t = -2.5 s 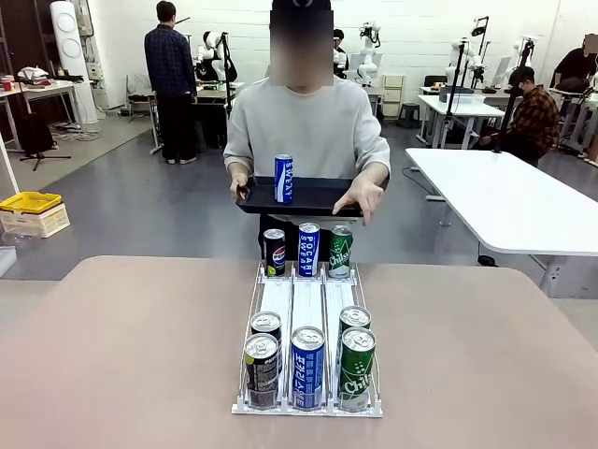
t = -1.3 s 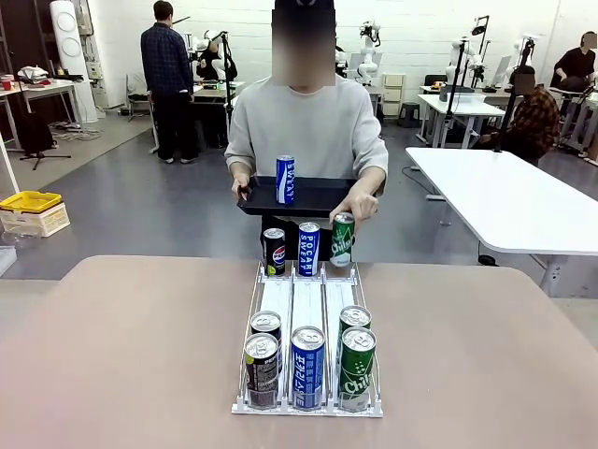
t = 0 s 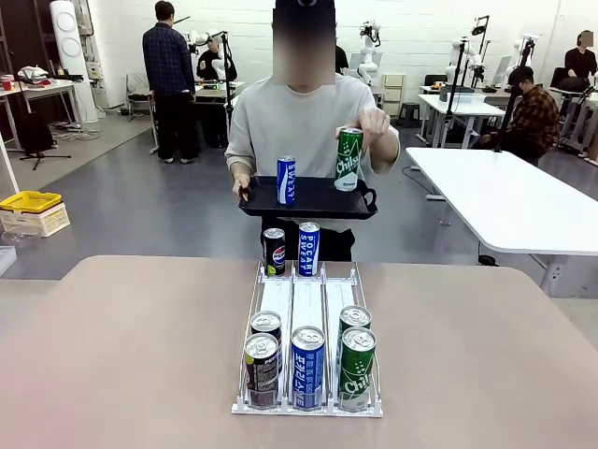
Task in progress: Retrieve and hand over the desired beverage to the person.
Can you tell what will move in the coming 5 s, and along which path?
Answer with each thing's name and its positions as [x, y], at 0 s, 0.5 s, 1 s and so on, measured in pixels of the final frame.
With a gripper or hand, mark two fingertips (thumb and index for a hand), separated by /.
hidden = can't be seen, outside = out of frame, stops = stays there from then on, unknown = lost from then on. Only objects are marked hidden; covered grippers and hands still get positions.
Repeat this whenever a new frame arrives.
green Chilsung can: [348, 160] [341, 206] [340, 240] [341, 250] stops
hand on the right: [337, 135]/[363, 146] [330, 185]/[356, 194] [329, 220]/[354, 228] [329, 224]/[359, 239] [366, 191]/[383, 214] [365, 189]/[373, 210] [367, 186]/[373, 207] [369, 184]/[376, 204] stops
robot's right gripper: outside outside outside outside outside [517, 188]/[477, 170] [464, 251]/[409, 241] [458, 254]/[404, 243] [451, 260]/[397, 249] [396, 316]/[339, 309] [394, 336]/[336, 336]

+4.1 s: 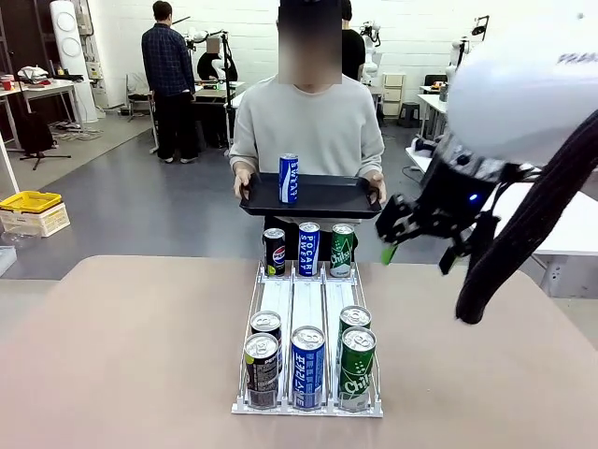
green Chilsung can: [356, 369] [356, 369] [356, 369] [356, 369] [356, 369] [356, 369] [357, 369] [359, 369] [357, 361] [352, 304] [345, 212]
green Chilsung can: [352, 343] [352, 343] [352, 343] [352, 343] [352, 343] [352, 343] [352, 343] [352, 343] [353, 353] [355, 367] [356, 369]
robot's right gripper: [440, 271]/[385, 262] [393, 321]/[336, 316] [394, 339]/[336, 339] [391, 342]/[335, 340] [390, 342]/[334, 340] [392, 345]/[337, 343] [376, 355]/[355, 354] [365, 356]/[364, 356] [378, 354]/[345, 355] [382, 292]/[342, 293] [370, 182]/[327, 181]

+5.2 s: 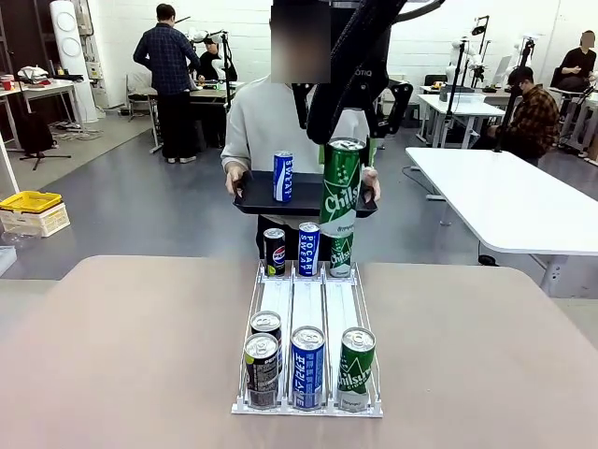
green Chilsung can: [341, 187] [338, 181] [337, 181] [337, 181] [337, 181] [341, 175] [350, 184] [355, 200] [354, 205] stops
blue Pocari Sweat can: [282, 176] [282, 167] [284, 167] [275, 194] [272, 201] stops
black serving tray: [305, 194] [306, 186] [309, 189] [303, 219] [303, 226] [303, 226] [306, 226] [308, 227] [306, 227] stops
hand on the left: [235, 180]/[233, 195] [237, 170]/[232, 186] [237, 169]/[229, 188] [221, 194]/[216, 214] [211, 204]/[208, 225] stops
hand on the right: [367, 180]/[376, 199] [371, 171]/[378, 191] [387, 175]/[388, 195] [392, 200]/[396, 225] [392, 208]/[399, 231] [392, 206]/[398, 229] [395, 204]/[401, 229] [397, 206]/[402, 231] [395, 207]/[401, 232] stops
robot's right gripper: [365, 166]/[326, 163] [360, 161]/[324, 158] [360, 161]/[324, 158] [360, 161]/[324, 158] [360, 161]/[324, 158] [363, 155]/[330, 150] [367, 164]/[337, 160] [372, 185]/[344, 184] [370, 189]/[344, 188] [378, 184]/[336, 183] [379, 183]/[335, 183]

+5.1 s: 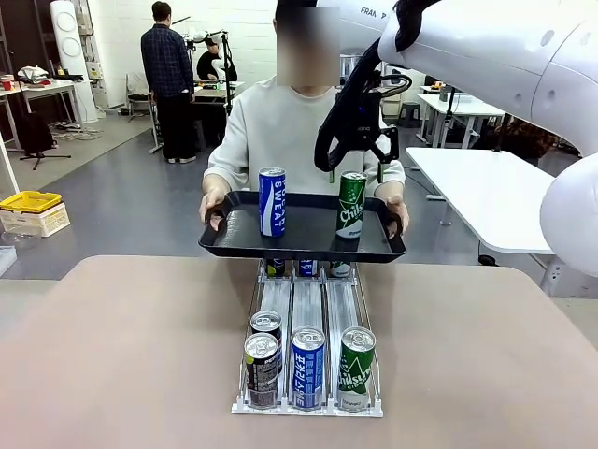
green Chilsung can: [350, 205] [350, 192] [350, 182] [350, 172] [364, 164] [396, 157] [419, 149] [434, 157] [462, 168] [491, 177] [501, 183]
blue Pocari Sweat can: [272, 202] [275, 190] [281, 181] [287, 172] [309, 166] [354, 165] [398, 162] [437, 171] [477, 182] [511, 193] [521, 199]
black serving tray: [303, 226] [305, 213] [309, 202] [313, 192] [329, 184] [362, 180] [398, 174] [429, 181] [463, 191] [498, 201] [508, 208]
hand on the left: [212, 203]/[212, 225] [218, 193]/[216, 213] [226, 184]/[223, 204] [234, 175]/[230, 195] [258, 173]/[257, 191] [310, 179]/[314, 194] [372, 179]/[373, 193] [432, 191]/[429, 201] [482, 207]/[479, 218] [528, 224]/[526, 234] [535, 229]/[538, 239]
hand on the right: [392, 207]/[397, 232] [392, 194]/[395, 218] [386, 184]/[391, 207] [380, 175]/[386, 196] [377, 165]/[387, 181] [383, 155]/[396, 164] [400, 147]/[409, 154] [419, 155]/[423, 163] [442, 166]/[446, 174] [468, 176]/[472, 181] [477, 181]/[482, 186]
robot's right gripper: [379, 183]/[335, 182] [383, 118]/[331, 112] [445, 141]/[388, 133] [468, 220]/[416, 216] [467, 220]/[415, 216] [476, 194]/[431, 184] [571, 168]/[571, 157] [596, 180]/outside stops

